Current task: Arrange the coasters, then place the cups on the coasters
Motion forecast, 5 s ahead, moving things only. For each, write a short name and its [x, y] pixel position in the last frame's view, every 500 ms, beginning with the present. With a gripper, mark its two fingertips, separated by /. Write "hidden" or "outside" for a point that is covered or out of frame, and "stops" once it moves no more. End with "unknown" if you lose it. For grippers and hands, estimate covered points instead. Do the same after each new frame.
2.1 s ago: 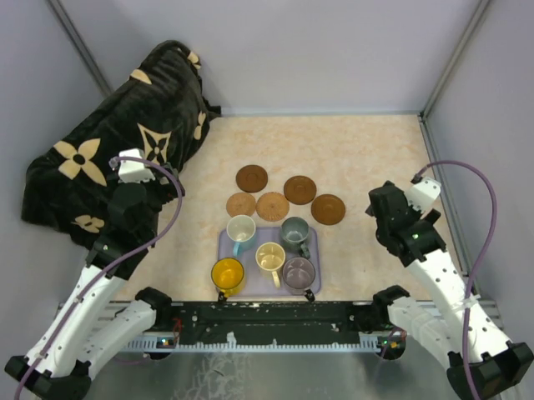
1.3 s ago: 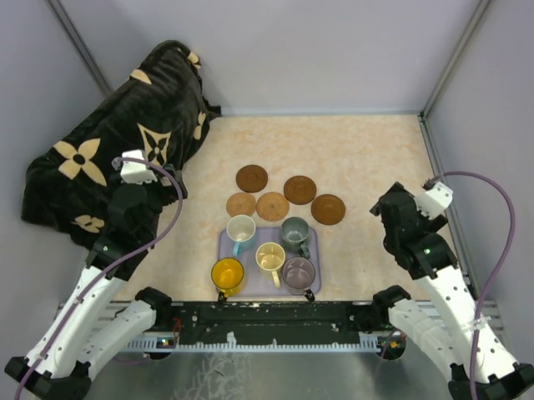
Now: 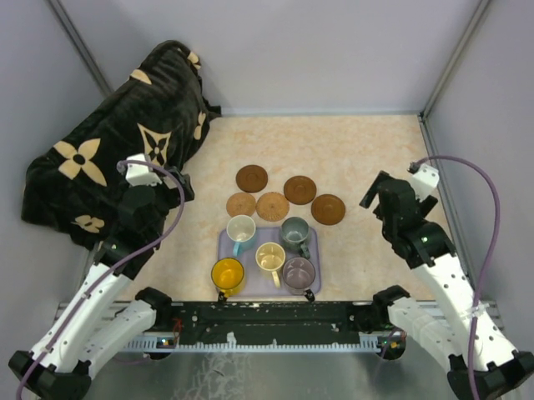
dark brown wooden coaster: [300, 190] [300, 190] [300, 190] [300, 190] [300, 190] [310, 184] [327, 176] [351, 173] [355, 173] stops
robot's left gripper: [157, 183]/[187, 175] [181, 182]/[209, 178] [192, 174]/[219, 171] [196, 173]/[215, 170] [204, 175]/[205, 175] [201, 176]/[208, 175] [200, 176]/[207, 175] [208, 180]/[214, 179] [220, 183]/[226, 184] [226, 190]/[232, 190] [233, 205]/[236, 205]
robot's right gripper: [373, 193]/[405, 209] [356, 179]/[374, 183] [333, 164]/[334, 164] [313, 177]/[313, 177] [300, 185]/[301, 185] [300, 185]/[300, 185] [332, 174]/[332, 174] [359, 172]/[360, 172] [358, 169]/[361, 169] [308, 164]/[312, 165] [280, 188]/[281, 188]

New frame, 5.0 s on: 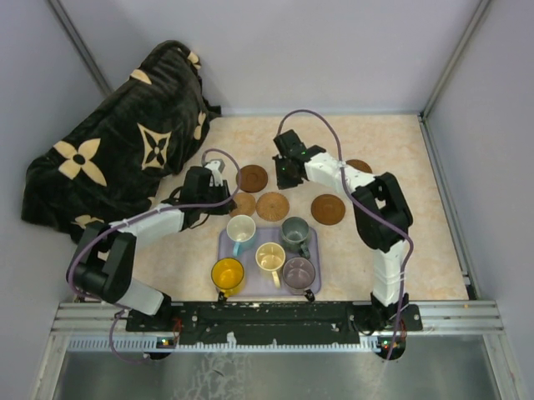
dark brown wooden coaster: [251, 178] [251, 178] [252, 176] [253, 174] [253, 173] [256, 173] [259, 172] [262, 171] [264, 170] stops
light woven coaster: [241, 205] [241, 205] [238, 201] [231, 190] [220, 172] [227, 180] [234, 189] [237, 189] [242, 191] [247, 193] [247, 193]
light woven coaster: [272, 206] [272, 206] [275, 201] [288, 188] [313, 171] [325, 168] [324, 170] [319, 173] stops
robot's left gripper: [233, 206]/[236, 206] [237, 212]/[240, 212] [239, 211]/[242, 211] [225, 198]/[228, 198] [223, 177]/[226, 176] [235, 177]/[237, 176] [246, 180]/[248, 180] [248, 180]/[251, 180] [256, 181]/[258, 181] [257, 183]/[259, 183] [250, 180]/[252, 180]
robot's right gripper: [279, 188]/[281, 188] [268, 205]/[269, 205] [269, 208]/[269, 208] [289, 188]/[289, 188] [313, 174]/[313, 174] [326, 171]/[326, 171] [326, 173]/[326, 174] [317, 177]/[317, 177] [317, 177]/[317, 177] [316, 173]/[317, 173] [303, 158]/[304, 158]

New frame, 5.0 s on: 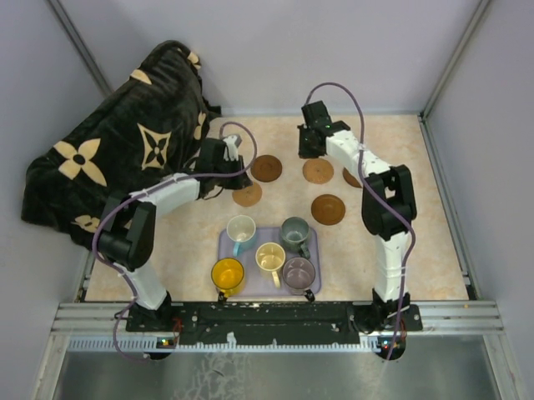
dark brown wooden coaster: [266, 168] [266, 168] [266, 168] [266, 169] [270, 171] [277, 174] stops
light woven coaster: [247, 193] [247, 193] [247, 193] [247, 193] [247, 191] [248, 187] [245, 181] [243, 177] stops
robot's left gripper: [249, 183]/[252, 183] [248, 201]/[251, 201] [250, 200]/[252, 200] [252, 197]/[254, 197] [251, 193]/[254, 193] [251, 189]/[253, 189] [247, 178]/[250, 177] [245, 177]/[248, 176] stops
robot's right gripper: [301, 158]/[302, 158] [275, 162]/[276, 162] [267, 170]/[268, 170] [267, 173]/[268, 173] [277, 178]/[277, 178] [283, 182]/[283, 182] [284, 183]/[285, 183] [280, 179]/[281, 179] [277, 176]/[277, 176] [274, 173]/[275, 173] [273, 172]/[274, 172]

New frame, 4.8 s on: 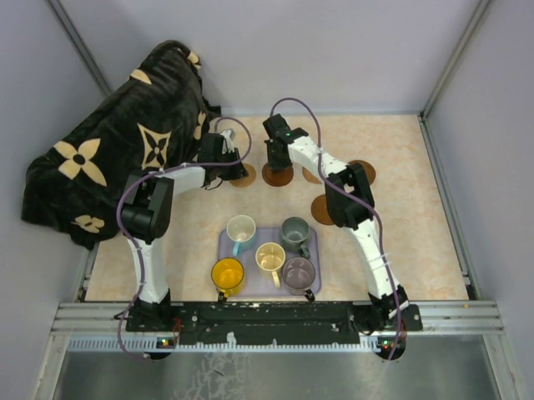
dark brown wooden coaster: [328, 209] [328, 209] [328, 209] [328, 209] [328, 209] [327, 209] [319, 202] [295, 197] [268, 203] [244, 207] [244, 208]
robot's left gripper: [243, 174]/[246, 174] [243, 173]/[246, 173] [242, 158]/[244, 158] [230, 173]/[236, 173] [227, 178]/[237, 178] [227, 180]/[237, 180] [227, 182]/[236, 182] [227, 184]/[237, 184] [226, 189]/[236, 189] [222, 202]/[232, 201] [219, 205]/[230, 204]
robot's right gripper: [273, 172]/[274, 172] [273, 170]/[274, 170] [275, 161]/[276, 161] [308, 191]/[321, 191] [331, 206]/[344, 207] [333, 210]/[345, 212] [327, 203]/[336, 204] [301, 198]/[310, 198] [275, 203]/[283, 202] [251, 206]/[259, 205] [246, 189]/[259, 188]

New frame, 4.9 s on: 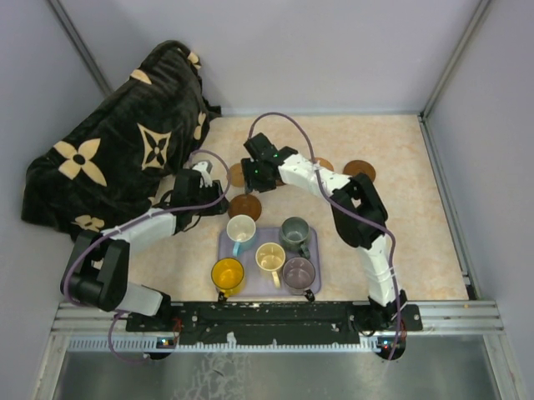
dark brown wooden coaster: [244, 208] [245, 208] [245, 208] [234, 204] [215, 200] [203, 197] [202, 197] [202, 197] [202, 195] [202, 194] hidden
robot's left gripper: [219, 205]/[230, 205] [221, 207]/[234, 206] [229, 204]/[242, 204] [218, 206]/[225, 205] [194, 205]/[199, 204] [183, 196]/[189, 193] [181, 186]/[191, 182] [195, 217]/[212, 213] [194, 220]/[210, 216] [197, 203]/[213, 200] [195, 200]/[212, 198]
robot's right gripper: [246, 193]/[258, 192] [261, 178]/[276, 177] [285, 155]/[307, 157] [292, 152]/[317, 155] [296, 150]/[323, 153] [298, 153]/[326, 156] [300, 164]/[326, 167] [305, 163]/[336, 167] [314, 164]/[346, 168] stops

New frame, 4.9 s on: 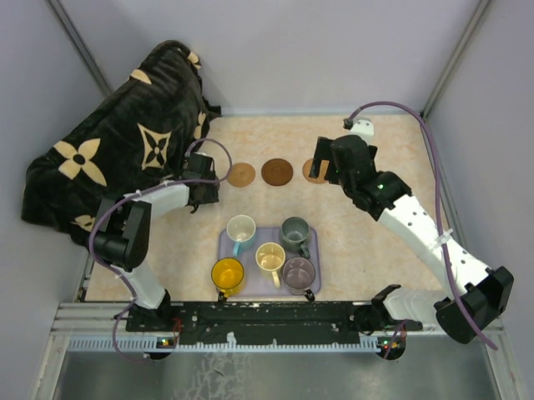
robot's left gripper: [195, 200]/[212, 198] [195, 198]/[212, 196] [197, 190]/[213, 188] [196, 190]/[213, 188] [196, 189]/[213, 187] [196, 189]/[213, 187] [186, 174]/[205, 170] [189, 191]/[207, 188] [193, 198]/[211, 194] [194, 194]/[211, 189] [193, 194]/[210, 189]
robot's right gripper: [316, 163]/[349, 168] [316, 163]/[348, 168] [315, 164]/[347, 169] [334, 157]/[364, 166] [350, 170]/[379, 182] [352, 176]/[380, 187] [364, 175]/[392, 188] [372, 177]/[398, 191] [374, 178]/[400, 191] stops

